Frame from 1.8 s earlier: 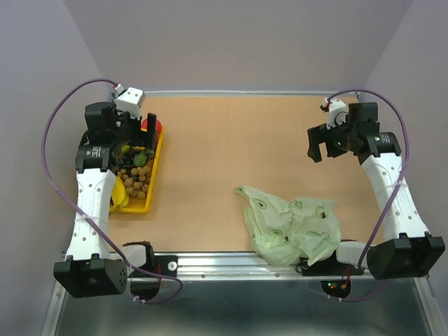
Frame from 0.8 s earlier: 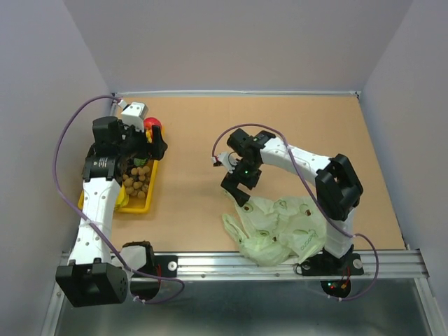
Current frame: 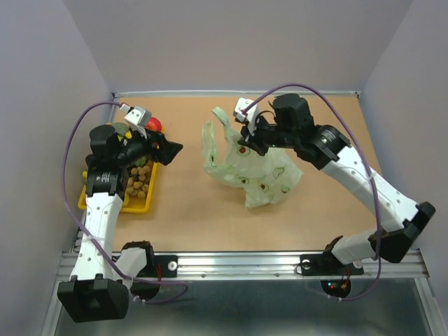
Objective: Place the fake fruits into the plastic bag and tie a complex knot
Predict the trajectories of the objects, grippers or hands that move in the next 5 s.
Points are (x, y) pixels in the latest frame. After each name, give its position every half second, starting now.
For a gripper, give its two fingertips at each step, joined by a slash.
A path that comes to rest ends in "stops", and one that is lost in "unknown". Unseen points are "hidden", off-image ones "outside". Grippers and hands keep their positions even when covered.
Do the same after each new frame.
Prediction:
light green plastic bag: (253, 166) (258, 169) (260, 174) (259, 159) (261, 156) (248, 158) (237, 176) (235, 175) (234, 174) (236, 166) (232, 166)
robot's left gripper: (165, 134)/(182, 145) (193, 129)/(207, 142) (201, 133)/(216, 148) (211, 151)/(211, 151) (194, 155)/(197, 157) (184, 144)/(196, 162) (202, 138)/(214, 159) (223, 154)/(232, 175) (230, 160)/(230, 160) (226, 151)/(226, 151) (227, 149)/(227, 149)
robot's right gripper: (237, 142)/(237, 142) (245, 149)/(245, 149) (247, 146)/(247, 146) (255, 132)/(255, 132) (276, 114)/(276, 114) (257, 139)/(257, 139) (249, 153)/(249, 153) (245, 152)/(245, 152) (227, 142)/(234, 118) (251, 129)/(271, 112) (231, 157)/(247, 151)

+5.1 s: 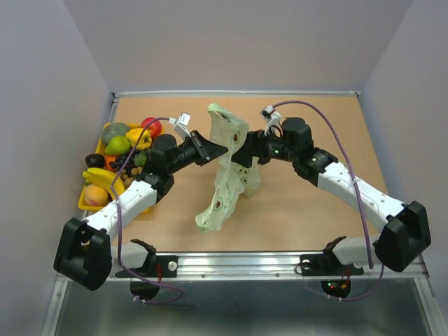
light green plastic bag: (230, 167) (224, 170) (225, 172) (225, 171) (244, 158) (231, 172) (227, 178) (225, 183) (225, 181) (241, 177) (243, 182)
robot's left gripper: (227, 148)/(227, 148) (227, 149)/(227, 149) (229, 150)/(229, 150) (213, 149)/(213, 149) (211, 162)/(211, 162) (218, 161)/(218, 161) (225, 165)/(225, 165) (230, 167)/(230, 167) (207, 163)/(207, 163) (172, 144)/(192, 149) (109, 128)/(131, 136)
robot's right gripper: (230, 157)/(245, 152) (233, 166)/(245, 160) (222, 168)/(234, 164) (239, 157)/(239, 157) (249, 125)/(250, 125) (244, 158)/(261, 152) (226, 174)/(244, 171) (226, 171)/(229, 170) (238, 166)/(238, 166) (247, 165)/(247, 165) (246, 168)/(246, 168)

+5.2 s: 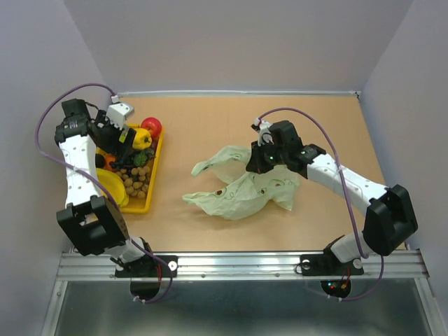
light green plastic bag: (244, 184) (244, 187) (242, 187) (244, 187) (247, 186) (247, 186) (247, 186) (245, 183) (242, 178) (237, 172) (237, 163)
yellow banana bunch: (109, 186) (109, 186) (109, 186) (109, 186) (109, 186) (109, 186) (112, 188) (120, 172) (141, 153) (191, 166) (203, 170)
robot's left gripper: (114, 138)/(132, 151) (125, 163)/(136, 179) (125, 158)/(138, 173) (74, 146)/(101, 152) (76, 158)/(96, 176) (85, 165)/(97, 182) (93, 177)/(97, 184) (87, 171)/(90, 178) (110, 150)/(116, 155) (168, 167)/(172, 172) (178, 173)/(181, 179)
robot's right gripper: (246, 168)/(246, 168) (243, 170)/(243, 170) (242, 170)/(242, 170) (243, 169)/(243, 169) (245, 172)/(245, 172) (244, 170)/(244, 170) (244, 170)/(244, 170) (246, 170)/(246, 170) (241, 163)/(241, 163) (236, 155)/(236, 155) (239, 146)/(239, 146)

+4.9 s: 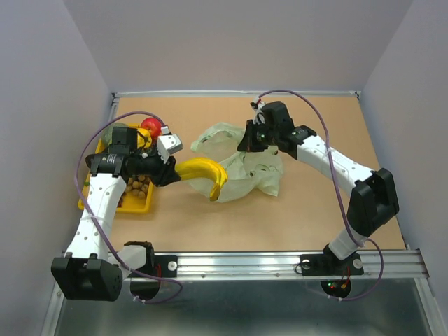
light green plastic bag: (237, 164) (236, 160) (226, 162) (223, 159) (226, 162) (229, 171) (232, 178) stops
yellow banana bunch: (202, 172) (205, 162) (207, 143) (209, 138) (213, 147) (216, 160) (219, 170) stops
brown longan cluster: (134, 180) (134, 180) (134, 180) (134, 180) (134, 180) (134, 180) (134, 180) (134, 180) (134, 180) (134, 178) (146, 165)
robot's left gripper: (178, 173)/(181, 178) (181, 167)/(185, 171) (178, 149)/(183, 150) (190, 152)/(196, 155) (195, 154)/(201, 159) (172, 137)/(191, 153) (130, 140)/(151, 151) (122, 167)/(138, 182) (127, 174)/(132, 179) (130, 167)/(133, 170) (132, 159)/(136, 163)
robot's right gripper: (238, 148)/(238, 148) (237, 147)/(237, 147) (233, 151)/(233, 151) (222, 149)/(222, 149) (217, 145)/(217, 145) (226, 161)/(226, 161) (228, 163)/(228, 163) stops

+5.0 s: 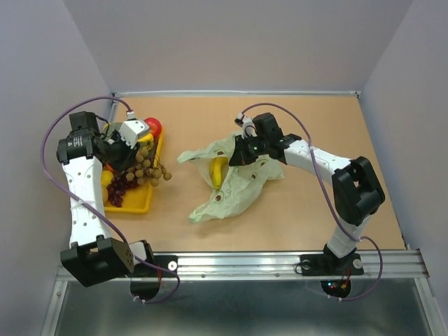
brown longan cluster: (146, 165) (154, 177) (161, 188) (160, 197) (161, 200) (186, 195) (198, 179) (201, 175) (204, 170) (210, 167) (221, 166)
robot's left gripper: (132, 159)/(136, 163) (140, 159)/(144, 164) (154, 175)/(156, 180) (140, 185)/(143, 189) (145, 190)/(148, 195) (173, 182)/(175, 187) (178, 158)/(181, 161) (178, 154)/(182, 157) (174, 154)/(177, 157) (211, 151)/(214, 154) (220, 155)/(223, 157)
robot's right gripper: (229, 164)/(229, 164) (229, 164)/(229, 164) (226, 156)/(226, 156) (226, 155)/(226, 155) (226, 156)/(226, 156) (224, 158)/(224, 158) (223, 163)/(223, 163) (222, 163)/(222, 163) (223, 161)/(223, 161) (221, 160)/(221, 160) (229, 152)/(229, 152)

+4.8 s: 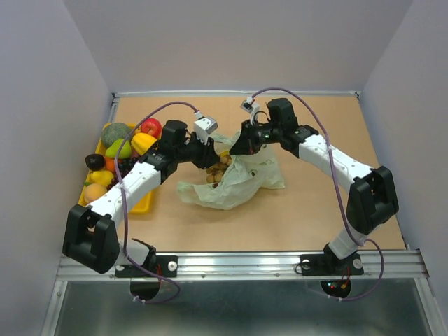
light green plastic bag: (234, 175) (232, 177) (233, 182) (234, 184) (234, 184) (234, 184) (234, 183) (234, 182) (234, 181) (236, 171) (235, 168)
yellow banana bunch: hidden (221, 169) (220, 172) (220, 174) (220, 174) (220, 173) (221, 171) (221, 170) (221, 169) (226, 161) (230, 155)
brown longan cluster: (219, 167) (225, 164) (227, 171) (228, 175) (228, 175) (228, 174) (229, 173) (229, 171) (230, 170) hidden hidden
green pear: (118, 150) (118, 150) hidden hidden (118, 150) (118, 150) (135, 151) (166, 156) (222, 161) hidden (233, 145)
robot's left gripper: (217, 157)/(220, 159) (221, 156)/(227, 161) (186, 145)/(201, 164) (134, 127)/(148, 147) (105, 131)/(119, 149) (113, 140)/(125, 156) (115, 137)/(124, 149) (166, 160)/(172, 176) (218, 153)/(225, 166) (224, 139)/(236, 147) (221, 141)/(237, 153)
robot's right gripper: (228, 153)/(228, 153) (230, 158)/(230, 158) (237, 175)/(237, 175) (238, 174)/(238, 174) (238, 175)/(238, 175) (237, 174)/(237, 174) (237, 174)/(237, 174) (235, 168)/(235, 168) (237, 167)/(237, 167) (242, 153)/(242, 153) (243, 153)/(243, 153)

